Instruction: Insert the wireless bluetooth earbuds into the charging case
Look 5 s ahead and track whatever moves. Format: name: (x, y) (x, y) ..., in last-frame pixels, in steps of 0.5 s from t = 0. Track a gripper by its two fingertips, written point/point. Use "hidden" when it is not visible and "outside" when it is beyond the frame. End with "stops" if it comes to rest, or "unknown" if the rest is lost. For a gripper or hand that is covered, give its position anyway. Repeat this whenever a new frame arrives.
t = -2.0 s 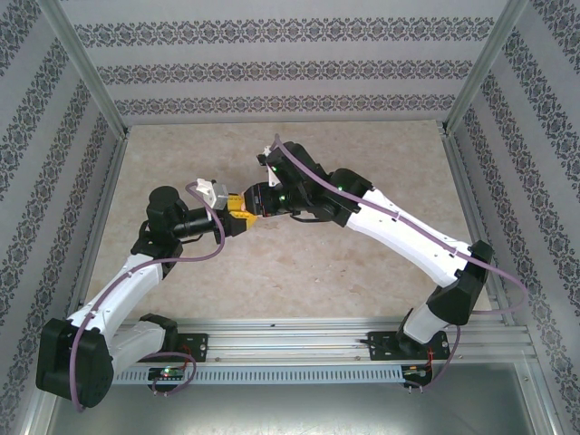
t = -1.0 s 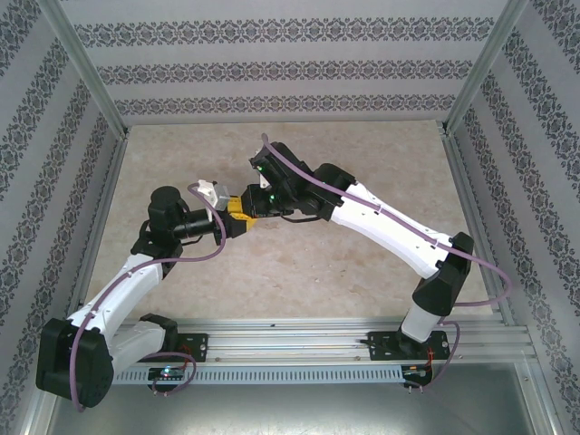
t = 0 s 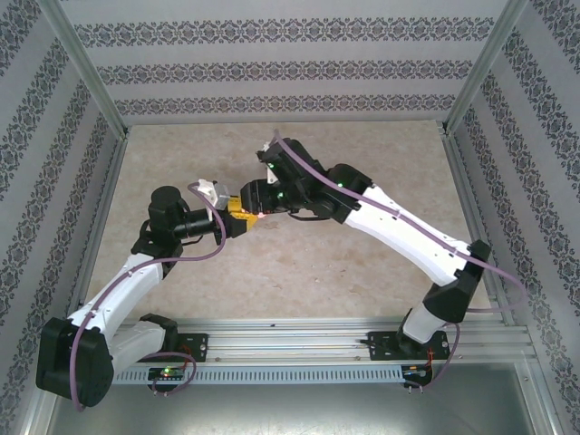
pink charging case: (253, 205) (246, 204) (240, 203) (235, 204) (234, 205) (233, 205) (232, 207) stops
robot's left gripper: (252, 207)/(255, 216) (242, 201)/(247, 207) (236, 203)/(240, 209) (232, 209)/(237, 215) (231, 210)/(237, 216) (230, 209)/(235, 216) (229, 212)/(234, 219) stops
robot's right gripper: (246, 199)/(260, 198) (287, 188)/(300, 190) (278, 211)/(288, 212) (258, 205)/(266, 205) (253, 208)/(263, 207) (251, 218)/(261, 215) (245, 226)/(257, 221) (239, 219)/(249, 220) (238, 231)/(249, 233) (246, 226)/(256, 228) (248, 220)/(259, 222)

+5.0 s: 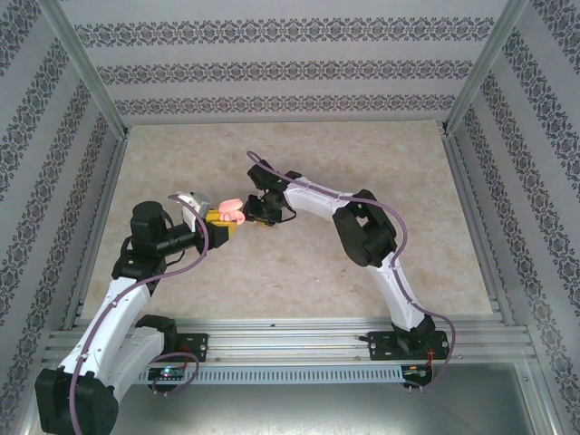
pink charging case: (231, 211) (231, 211) (231, 211) (232, 212) (236, 212) (246, 215) (251, 217) (252, 218) (252, 218) hidden (251, 218)
pink earbud: (227, 216) (227, 216) (227, 216) (227, 216) (232, 216) (242, 218) hidden hidden hidden hidden (246, 223)
robot's left gripper: (228, 217)/(234, 223) (228, 217)/(234, 223) (228, 217)/(234, 223) (228, 217)/(233, 224) (232, 216)/(236, 224) (247, 221)/(250, 228) (251, 218)/(255, 226) (251, 222)/(254, 230) stops
robot's right gripper: (249, 219)/(259, 222) (251, 215)/(260, 217) (251, 216)/(259, 218) (253, 219)/(257, 219) (280, 209)/(284, 208) (288, 216)/(291, 214) (279, 216)/(282, 215) (262, 219)/(264, 217) (262, 219)/(264, 217) (259, 223)/(267, 217) (256, 223)/(268, 214)

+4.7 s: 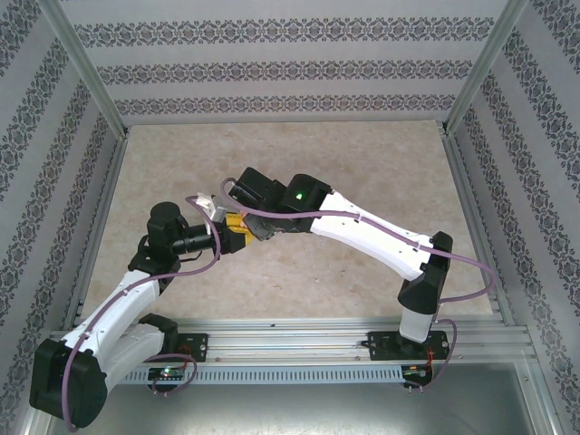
pink charging case: hidden (251, 218) (254, 213) (258, 207) (257, 202) (254, 197) (266, 195) (275, 217) (280, 231) stops
robot's left gripper: (250, 223)/(254, 231) (251, 223)/(254, 231) (254, 219)/(257, 227) (257, 209)/(260, 217) (257, 200)/(261, 207) (254, 191)/(262, 206) (244, 188)/(258, 210) (223, 198)/(245, 216) (217, 204)/(240, 219) (207, 200)/(235, 215) (178, 200)/(211, 204)
robot's right gripper: (257, 224)/(268, 217) (258, 213)/(272, 205) (261, 187)/(278, 187) (255, 200)/(271, 205) (252, 194)/(261, 203) (253, 190)/(256, 195) (267, 186)/(270, 191) (282, 212)/(287, 216) (276, 224)/(281, 229) (294, 219)/(309, 225) (371, 203)/(404, 211)

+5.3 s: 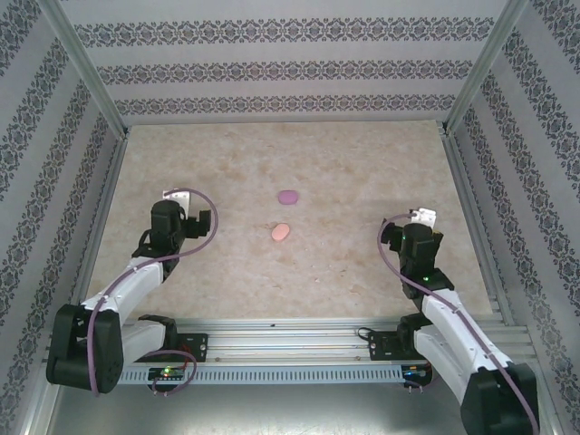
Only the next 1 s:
robot's right gripper: (392, 220)/(425, 229) (389, 210)/(421, 216) (383, 202)/(414, 206)

